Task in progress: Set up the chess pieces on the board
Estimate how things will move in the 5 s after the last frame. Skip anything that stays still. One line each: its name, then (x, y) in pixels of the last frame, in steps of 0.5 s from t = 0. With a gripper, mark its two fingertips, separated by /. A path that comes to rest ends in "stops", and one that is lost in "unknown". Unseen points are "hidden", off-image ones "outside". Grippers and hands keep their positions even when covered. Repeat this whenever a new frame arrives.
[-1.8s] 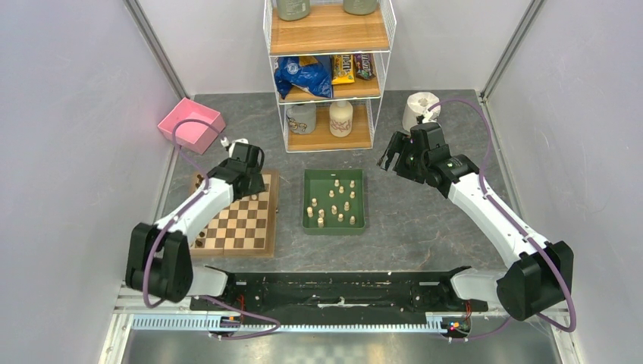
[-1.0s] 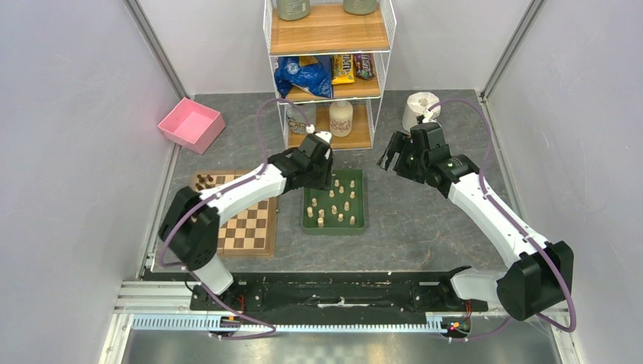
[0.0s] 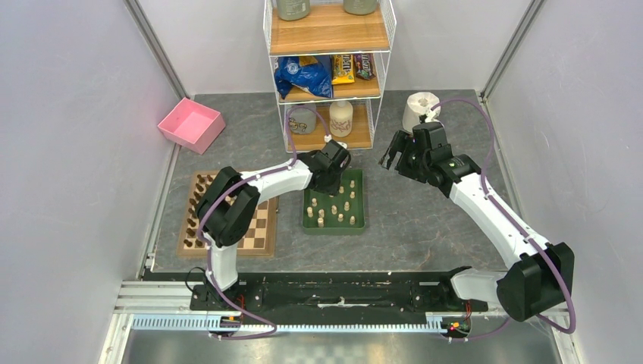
white pawn: (332, 193) (332, 193) (332, 193) hidden hidden hidden hidden hidden hidden (252, 204) (252, 204)
robot's left gripper: (328, 191)/(335, 193) (330, 190)/(335, 191) (331, 191)/(334, 191) (329, 188)/(330, 188) (288, 178)/(290, 178) (262, 200)/(264, 199) (253, 201)/(254, 201) (252, 202)/(254, 202) (252, 201)/(254, 201) (243, 204)/(258, 199) (284, 175)/(300, 175)

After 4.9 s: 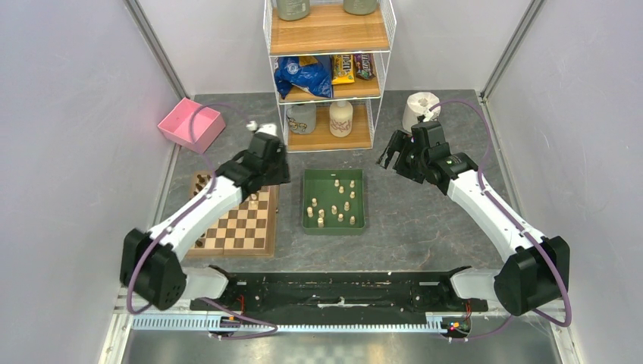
robot's left gripper: (273, 175)/(289, 174) (328, 190)/(339, 192) (335, 188)/(344, 189) (336, 185)/(345, 186) (336, 187)/(344, 187) (338, 186)/(342, 187) (337, 189)/(338, 189) (329, 181)/(331, 181) (274, 189)/(276, 188) (253, 210)/(255, 210) (250, 211)/(252, 210)

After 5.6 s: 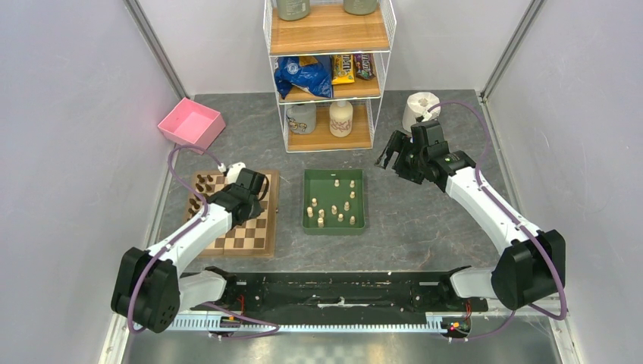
robot's left gripper: (250, 211)/(252, 211) (250, 210)/(252, 210) (245, 214)/(254, 211) (260, 186)/(273, 181) (325, 180)/(336, 180) (333, 182)/(343, 182) (333, 180)/(340, 180) (335, 181)/(340, 181) (336, 181)/(338, 181) (324, 175)/(326, 175) (269, 208)/(271, 208)

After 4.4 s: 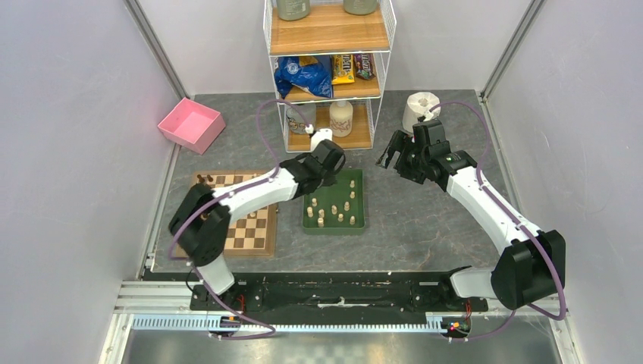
robot's left gripper: (328, 175)/(329, 175) (275, 202)/(277, 202) (250, 220)/(252, 219) (249, 220)/(251, 220) (249, 222)/(251, 221) (249, 221)/(251, 220) (249, 221)/(252, 220) (246, 222)/(253, 220) (241, 203)/(261, 194) (306, 177)/(331, 177) (346, 184)/(363, 187)

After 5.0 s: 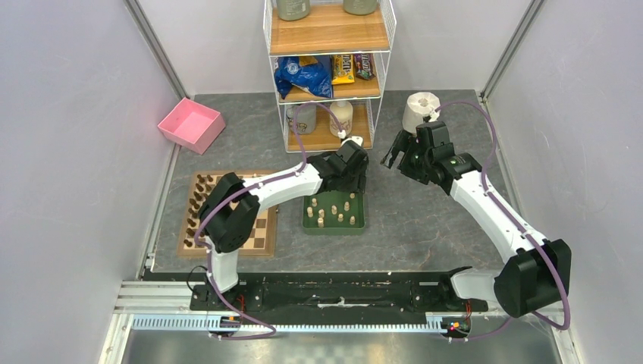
robot's left gripper: (346, 186)/(363, 189) (346, 191)/(359, 194) (348, 190)/(357, 192) (348, 192)/(356, 194) (350, 192)/(355, 193) (350, 190)/(351, 190) (313, 172)/(314, 172) (263, 224)/(265, 224) (252, 230)/(254, 229) stops

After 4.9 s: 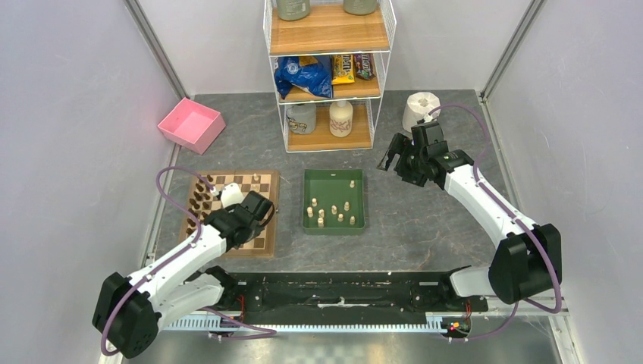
robot's left gripper: (249, 230)/(250, 229) (249, 230)/(250, 229) (249, 230)/(250, 229) (249, 230)/(250, 229) (244, 234)/(252, 230) (243, 207)/(264, 198) (306, 173)/(330, 172) (339, 177)/(355, 178) (344, 179)/(355, 180) stops

